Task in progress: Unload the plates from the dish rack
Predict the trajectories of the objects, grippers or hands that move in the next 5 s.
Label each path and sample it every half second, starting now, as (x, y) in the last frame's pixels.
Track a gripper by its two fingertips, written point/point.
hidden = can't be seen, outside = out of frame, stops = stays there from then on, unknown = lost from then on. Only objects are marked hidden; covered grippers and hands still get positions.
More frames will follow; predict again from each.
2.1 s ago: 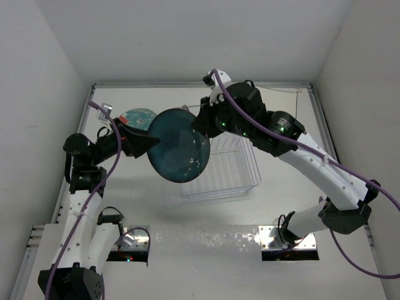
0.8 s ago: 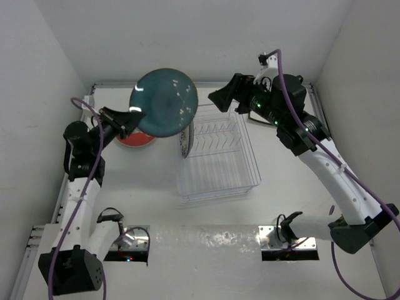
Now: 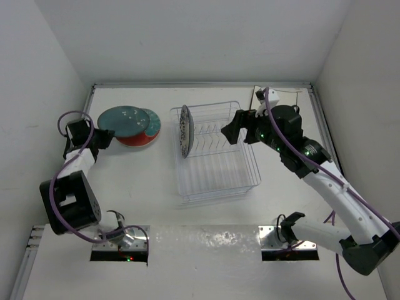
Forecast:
dark teal plate: (124, 121) (130, 126) (136, 126) stops
cream plate with blue floral rim: (186, 131) (186, 131) (186, 131) (186, 131) (186, 131) (186, 131) (186, 131) (189, 129) (198, 121) (209, 121) (195, 133)
white wire dish rack: (214, 150) (214, 150) (214, 150) (214, 150) (214, 150) (214, 150) (215, 150) (220, 149) (227, 147) stops
robot's left gripper: (113, 132)/(113, 132) (119, 135)/(120, 130) (122, 139)/(129, 122) (125, 142)/(136, 125) (124, 144)/(135, 127) (110, 129)/(128, 115) (99, 149)/(119, 136) (99, 149)/(119, 136) (102, 147)/(121, 135) (147, 142)/(158, 139) (155, 143)/(163, 142)
robot's right gripper: (223, 128)/(244, 124) (223, 132)/(243, 128) (223, 133)/(244, 129) (224, 134)/(244, 130) (223, 136)/(244, 132) (189, 124)/(213, 115) (189, 125)/(196, 120) (193, 117)/(193, 117) (199, 105)/(199, 105) (232, 104)/(232, 104) (200, 122)/(200, 122)

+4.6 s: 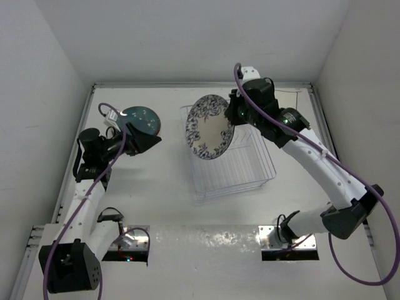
cream plate with blue floral rim: (210, 127) (191, 135) (178, 131) (162, 121) (140, 125) (134, 125) (136, 122) stops
robot's left gripper: (150, 140)/(159, 138) (156, 144)/(162, 142) (159, 141)/(159, 141) (135, 125)/(135, 125) (124, 137)/(124, 137) (123, 137)/(126, 128) (124, 136)/(130, 118) (125, 139)/(134, 121) (123, 145)/(133, 128) (126, 145)/(138, 129) (127, 144)/(139, 129)
robot's right gripper: (226, 111)/(226, 111) (198, 121)/(198, 121) (192, 118)/(206, 117) (220, 118)/(240, 118) (230, 137)/(251, 135) (229, 145)/(249, 141) stops

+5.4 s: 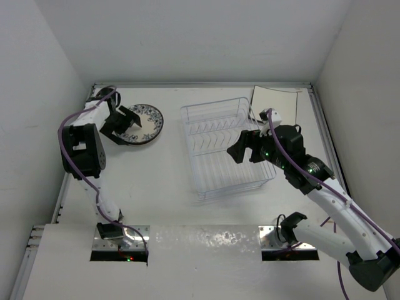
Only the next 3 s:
robot's left gripper: (129, 143)/(141, 127) (129, 141)/(140, 125) (129, 140)/(141, 124) (123, 143)/(136, 128) (108, 140)/(123, 126) (93, 145)/(114, 132) (88, 148)/(109, 137)
robot's right gripper: (228, 148)/(248, 145) (228, 149)/(248, 145) (228, 149)/(248, 146) (229, 150)/(248, 147) (234, 151)/(255, 147) (269, 148)/(296, 145) (288, 159)/(317, 157)

